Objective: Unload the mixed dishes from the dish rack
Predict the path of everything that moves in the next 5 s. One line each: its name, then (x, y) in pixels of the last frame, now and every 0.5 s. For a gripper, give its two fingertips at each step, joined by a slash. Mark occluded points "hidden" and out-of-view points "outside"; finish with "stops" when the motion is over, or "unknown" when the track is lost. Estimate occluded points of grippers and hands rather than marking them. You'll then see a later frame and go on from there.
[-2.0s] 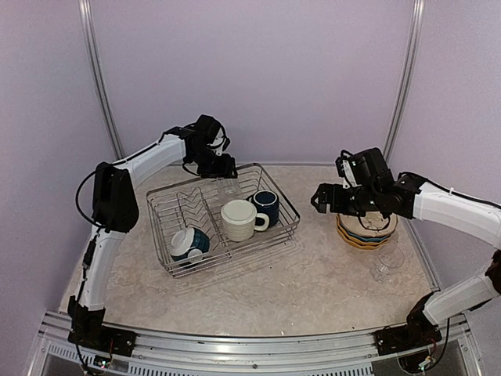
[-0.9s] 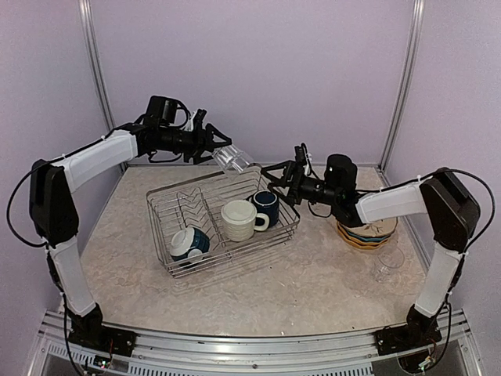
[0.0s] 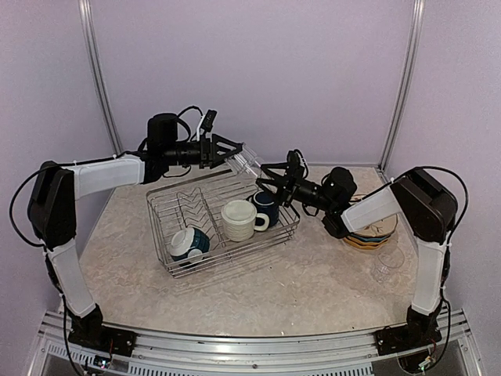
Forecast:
clear drinking glass: (245, 162) (246, 171) (254, 174) (287, 183) (342, 207) (394, 241) (397, 251) (395, 258) stops
robot's left gripper: (236, 154)/(241, 148) (238, 160)/(241, 156) (242, 164)/(247, 163) (220, 161)/(229, 156) (208, 167)/(224, 160) (214, 174)/(232, 167) (217, 177)/(235, 171) (220, 177)/(239, 172) (222, 189)/(244, 187) (242, 190)/(266, 192) (247, 194)/(271, 199)
robot's right gripper: (262, 168)/(258, 181) (262, 169)/(258, 181) (266, 170)/(265, 172) (289, 177)/(289, 178) (346, 199)/(347, 200) (387, 231)/(389, 231) (389, 247)/(390, 247) (382, 252)/(388, 252) (373, 231)/(394, 232) (359, 211)/(384, 212) (355, 213)/(380, 214)

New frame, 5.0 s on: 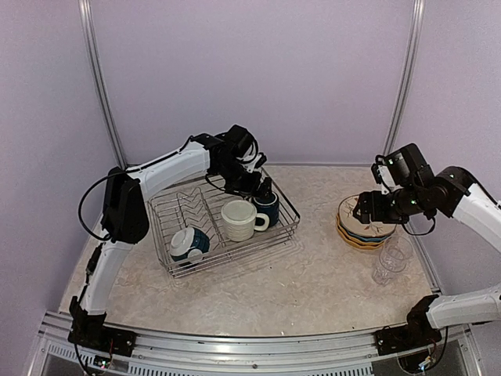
dark blue mug: (265, 208) (264, 209) (264, 209) (262, 209) (248, 198) (251, 181) (255, 163) (276, 158) (287, 166) (307, 187) (328, 223)
robot's left gripper: (247, 196)/(272, 200) (254, 196)/(279, 203) (250, 201)/(278, 208) (252, 201)/(276, 207) (236, 192)/(261, 196) (222, 168)/(243, 160) (244, 161)/(256, 152) (267, 152)/(275, 152) (277, 161)/(279, 163) (249, 159)/(256, 158) (224, 164)/(243, 158)
robot's right gripper: (355, 213)/(380, 214) (349, 211)/(374, 212) (346, 212)/(371, 212) (343, 211)/(368, 212) (335, 204)/(359, 206) (316, 187)/(337, 193) (288, 159)/(296, 174) (284, 151)/(284, 166) (291, 155)/(291, 156) (305, 167)/(306, 168) (314, 224)/(316, 224)

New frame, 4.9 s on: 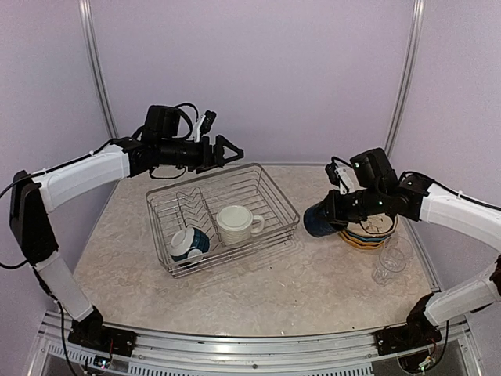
dark blue mug: (325, 218) (354, 267) (358, 274) stops
teal and white bowl: (190, 246) (190, 246) (190, 246) (190, 246) (189, 246) (186, 245) (181, 244) (179, 244) (176, 239) (174, 232) (170, 197)
robot's left gripper: (225, 162)/(243, 156) (222, 196)/(247, 196) (186, 216)/(218, 217) (181, 234)/(216, 238) (179, 237)/(212, 243) (178, 235)/(206, 242) (170, 234)/(198, 239) (169, 235)/(197, 240) (170, 234)/(193, 238) (167, 223)/(192, 226) (158, 193)/(181, 188)
robot's right gripper: (314, 214)/(315, 214) (338, 267)/(340, 266) (343, 272)/(350, 271) (336, 261)/(357, 257) (338, 255)/(359, 251) (334, 253)/(356, 250) (333, 254)/(354, 250) (331, 252)/(353, 248) (327, 242)/(351, 239) (319, 221)/(346, 219) (295, 207)/(321, 206)

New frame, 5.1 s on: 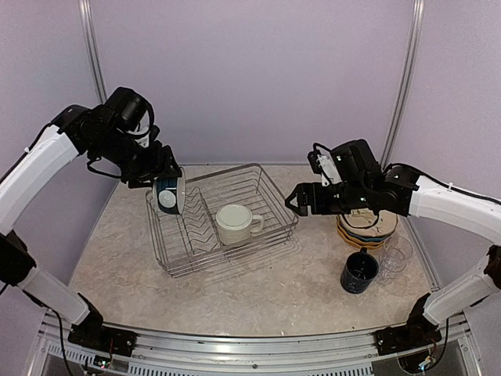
teal and white bowl: (169, 190) (212, 172) (249, 183) (281, 208) (293, 262) (292, 289) stops
robot's left gripper: (158, 183)/(180, 175) (195, 164)/(207, 151) (233, 174)/(242, 160) (223, 174)/(236, 156) (219, 192)/(241, 186) (237, 201)/(252, 202) (250, 202)/(262, 206) (259, 213)/(269, 222) (258, 215)/(266, 226) (255, 215)/(261, 226) (253, 222)/(255, 225)
robot's right gripper: (286, 203)/(311, 203) (250, 177)/(267, 185) (256, 181)/(259, 183) (291, 207)/(292, 207) (303, 267)/(305, 266) (302, 285)/(307, 282) (298, 264)/(320, 257) (306, 249)/(329, 244) (305, 249)/(328, 244) stops

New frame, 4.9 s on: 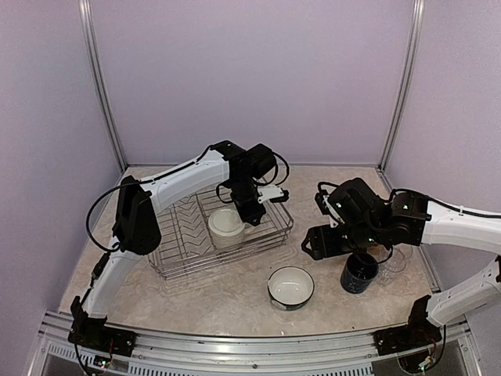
cream ribbed mug: (229, 228) (225, 222) (224, 208) (235, 207) (241, 219) (239, 221) (238, 223) (236, 196) (246, 185) (262, 191) (282, 203)
robot's left gripper: (254, 222)/(255, 225) (250, 215)/(251, 218) (237, 187)/(240, 190) (247, 180)/(251, 181) (248, 193)/(252, 194) (241, 200)/(249, 201) (243, 201)/(246, 201) (232, 171)/(236, 171) (240, 160)/(242, 159) (254, 161)/(254, 160) (236, 154)/(239, 143)
robot's right gripper: (302, 247)/(325, 243) (302, 242)/(324, 239) (299, 220)/(321, 220) (295, 221)/(316, 221) (298, 220)/(319, 220) (298, 224)/(319, 224) (299, 224)/(320, 224) (287, 212)/(308, 211) (266, 188)/(280, 189) (258, 186)/(258, 188) (265, 201)/(266, 202)

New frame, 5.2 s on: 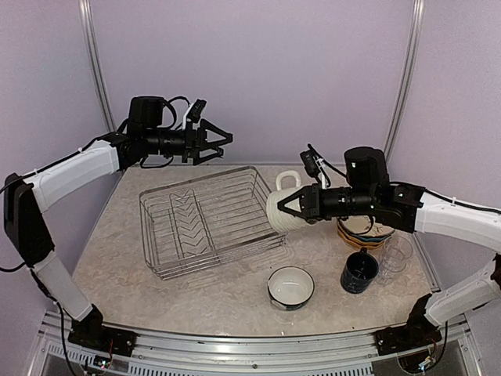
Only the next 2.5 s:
cream ribbed mug: (290, 207) (304, 228) (319, 249) stops
robot's left gripper: (223, 151)/(231, 139) (208, 152)/(223, 141) (196, 151)/(215, 144) (179, 142)/(202, 137) (127, 95)/(151, 92) (75, 78)/(96, 74)
robot's right gripper: (280, 205)/(281, 205) (308, 241)/(310, 241) (304, 250)/(307, 250) (296, 238)/(314, 236) (333, 134)/(365, 133) (386, 85)/(412, 87)

